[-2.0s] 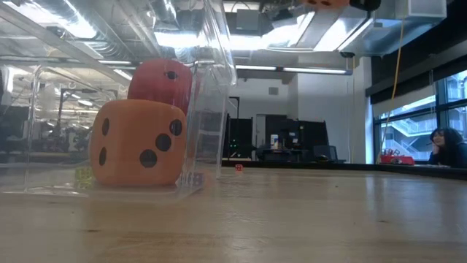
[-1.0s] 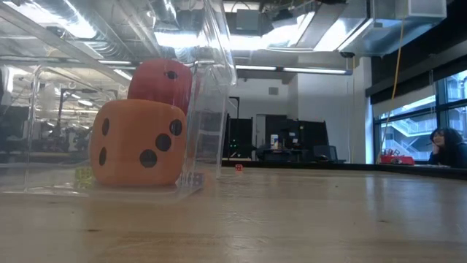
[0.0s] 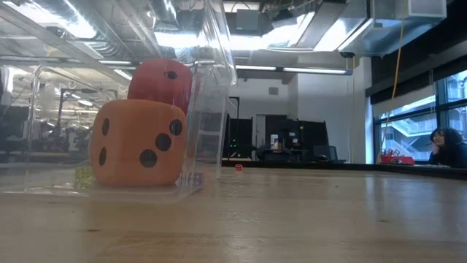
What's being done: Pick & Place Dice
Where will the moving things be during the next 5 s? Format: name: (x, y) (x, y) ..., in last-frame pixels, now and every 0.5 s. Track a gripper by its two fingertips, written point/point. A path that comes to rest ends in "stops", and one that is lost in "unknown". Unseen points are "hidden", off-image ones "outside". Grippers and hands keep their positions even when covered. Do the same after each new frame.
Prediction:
large orange foam die: hidden hidden hidden hidden (148, 1) (132, 26) (116, 51) (105, 41) (88, 39) (71, 37) (71, 37)
robot's left gripper: outside outside outside outside outside outside (113, 19)/(113, 19) (99, 15)/outside outside outside outside

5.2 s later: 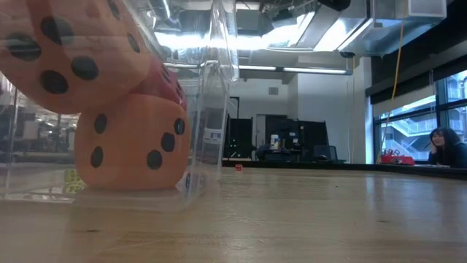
small red die: (239, 168) (239, 168) (239, 168) (239, 168) (238, 168) (237, 167) (225, 167) stops
robot's left gripper: outside outside outside outside outside outside outside outside outside outside (225, 72)/(230, 68)
robot's right gripper: outside (276, 13)/(281, 35) (244, 100)/(255, 110) (234, 135)/(247, 139) (233, 154)/(243, 156) (230, 158)/(240, 160) (230, 167)/(241, 168) (218, 151)/(228, 155) (215, 149)/(224, 153) (237, 69)/(244, 76) outside

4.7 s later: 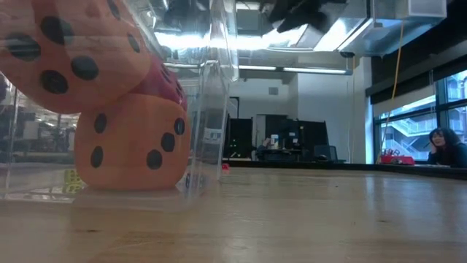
robot's left gripper: (211, 23)/(216, 13) (227, 102)/(234, 99) (228, 145)/(238, 143) (227, 150)/(238, 149) (222, 152)/(233, 152) (220, 151)/(231, 150) (219, 151)/(230, 150) (218, 161)/(229, 160) (218, 162)/(229, 162) (217, 167)/(228, 167) (223, 167)/(229, 166)
robot's right gripper: (264, 30)/(271, 39) outside outside outside outside outside outside outside outside outside outside

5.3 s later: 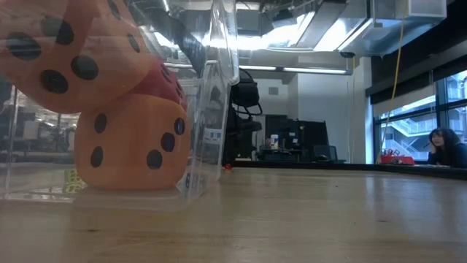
small red die: (228, 167) (232, 167) (240, 169) (250, 148) (254, 113) hidden hidden hidden hidden hidden hidden
robot's left gripper: (224, 168)/(228, 168) (229, 173)/(230, 173) (238, 178)/(239, 178) (244, 166)/(244, 166) (250, 78)/(250, 77) (205, 16)/(205, 16) (185, 6)/(185, 5) (177, 24)/(177, 23) (175, 24)/(175, 24) (182, 34)/(182, 31) (179, 37)/(175, 16)

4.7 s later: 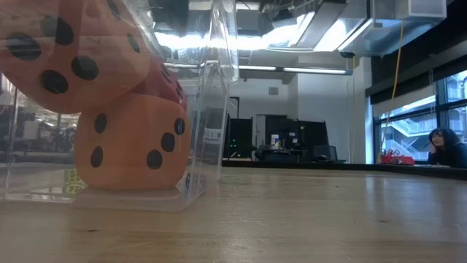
robot's left gripper: (183, 38)/(183, 29) (183, 42)/(180, 20) (196, 25)/(205, 15) (198, 107)/(209, 103) (186, 138)/(196, 138) (183, 155)/(196, 155) (183, 166)/(197, 167) (184, 167)/(195, 167) (183, 166)/(190, 166) (187, 166)/(191, 167) (190, 166)/(190, 166)

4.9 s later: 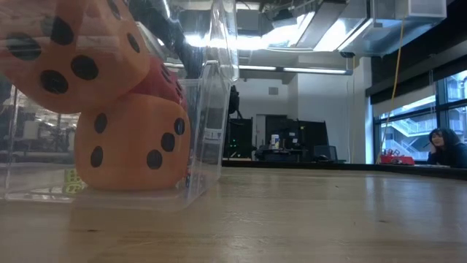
small blue die: hidden hidden hidden hidden hidden hidden hidden hidden hidden (180, 177) (177, 186)
robot's left gripper: (189, 166)/(190, 166) (188, 166)/(188, 166) (192, 154)/(193, 154) (199, 84)/(200, 84) (186, 2)/(186, 2) outside (139, 29)/(138, 29) (154, 18)/(154, 18) (161, 24)/(157, 19) (168, 36)/(156, 14) (172, 21)/outside

